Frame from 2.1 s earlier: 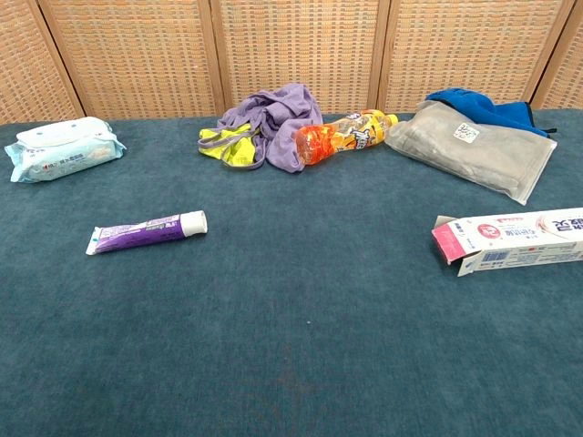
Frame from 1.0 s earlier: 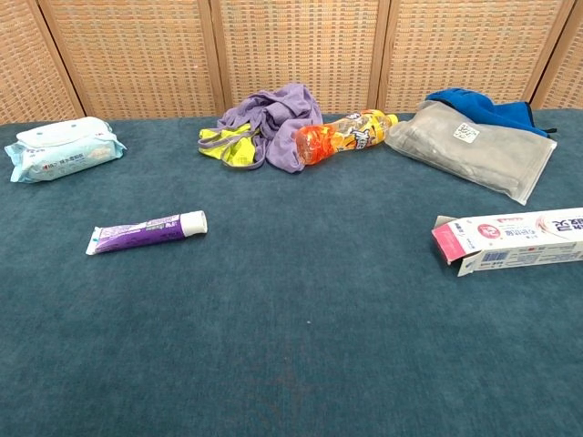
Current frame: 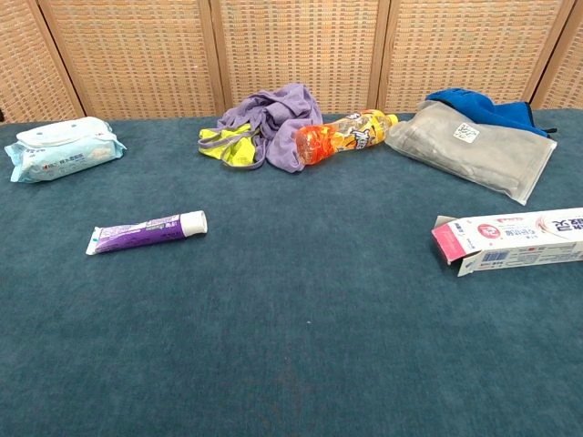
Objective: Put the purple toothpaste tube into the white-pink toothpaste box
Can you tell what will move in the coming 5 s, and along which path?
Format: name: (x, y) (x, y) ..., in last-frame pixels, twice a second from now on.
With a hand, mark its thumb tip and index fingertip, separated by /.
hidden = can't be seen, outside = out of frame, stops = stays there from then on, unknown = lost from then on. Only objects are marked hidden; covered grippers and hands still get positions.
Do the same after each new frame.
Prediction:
purple toothpaste tube: (148, 232) (148, 232) (148, 232) (148, 232) (148, 233) (145, 238) (148, 214) (127, 184) (99, 161) (84, 149) (86, 145)
left robot hand: (0, 167)/(3, 121) (52, 201)/(66, 161) (91, 225)/(103, 191) (112, 239)/(120, 206) (132, 251)/(139, 219) (143, 254)/(144, 224) (152, 229)/(148, 202) (132, 199)/(128, 172) (105, 177)/(101, 147) (90, 166)/(85, 133) (92, 162)/(87, 129)
right robot hand: outside outside outside outside outside outside outside outside outside (550, 254)/(495, 152) (518, 259)/(471, 180)

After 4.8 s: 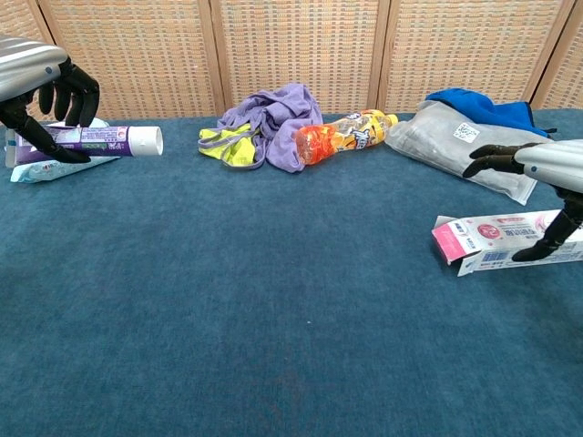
purple toothpaste tube: (83, 144) (90, 148) (92, 148) (93, 149) (92, 148) (96, 147) (109, 138) (131, 153) (150, 154) (155, 154) (165, 156)
white-pink toothpaste box: (523, 239) (523, 239) (523, 239) (523, 239) (521, 238) (511, 227) (486, 196) (454, 177) (418, 169) (393, 171) (382, 171)
left robot hand: (89, 160)/(84, 127) (96, 164)/(91, 131) (98, 165)/(93, 132) (99, 165)/(94, 132) (98, 164)/(93, 131) (101, 163)/(96, 130) (113, 155)/(107, 121) (134, 170)/(129, 136) (153, 172)/(150, 136) (158, 173)/(157, 136) (169, 176)/(171, 139)
right robot hand: (513, 259)/(464, 176) (525, 259)/(483, 186) (531, 261)/(496, 198) (532, 263)/(503, 211) (525, 260)/(512, 216) (513, 249)/(507, 204) (481, 220)/(479, 170) (451, 204)/(446, 148) (415, 197)/(413, 140) (391, 201)/(391, 143) (382, 201)/(381, 144)

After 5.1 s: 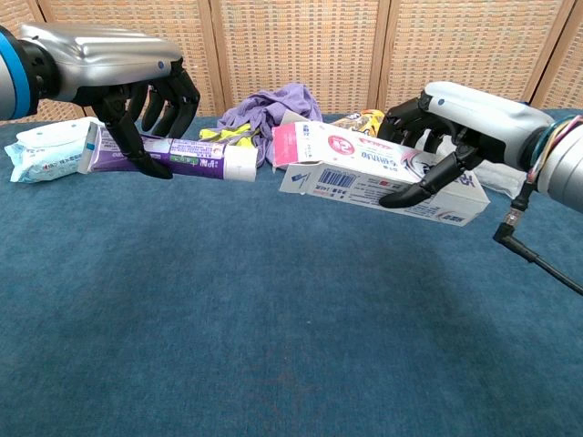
purple toothpaste tube: (168, 157) (172, 169) (197, 177) (196, 167) (210, 161) (214, 160) (216, 152) (223, 144) (222, 125) (249, 119) (278, 145)
white-pink toothpaste box: (380, 170) (375, 177) (368, 180) (363, 188) (354, 189) (342, 189) (331, 188) (327, 185) (325, 174) (328, 169) (330, 168)
left robot hand: (171, 177)/(174, 139) (176, 190)/(178, 152) (201, 197)/(202, 159) (202, 187)/(203, 149) (219, 182)/(221, 142) (226, 184)/(232, 140) (225, 174)/(235, 130) (236, 168)/(251, 118) (237, 149)/(256, 94) (243, 129)/(260, 82) (234, 145)/(316, 25)
right robot hand: (381, 201)/(380, 144) (375, 208)/(375, 149) (369, 212)/(368, 152) (364, 219)/(363, 159) (357, 222)/(355, 161) (346, 223)/(345, 162) (334, 222)/(336, 163) (327, 222)/(331, 162) (325, 213)/(330, 152) (328, 207)/(334, 148) (330, 205)/(335, 145)

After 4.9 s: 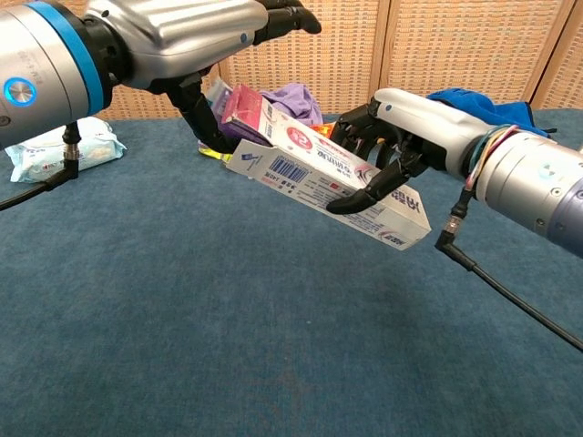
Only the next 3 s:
white-pink toothpaste box: (327, 169) (342, 163) (422, 138) (507, 157) (567, 205) (574, 259) (574, 269)
left robot hand: (237, 148)/(319, 31) (224, 131)/(305, 0) (116, 122)/(173, 0) outside outside outside outside
right robot hand: (327, 208)/(332, 147) (340, 196)/(346, 137) (417, 168)/(422, 108) (503, 190)/(504, 130) (571, 236)/(565, 179) (581, 277)/(568, 215) (581, 261)/(559, 167)

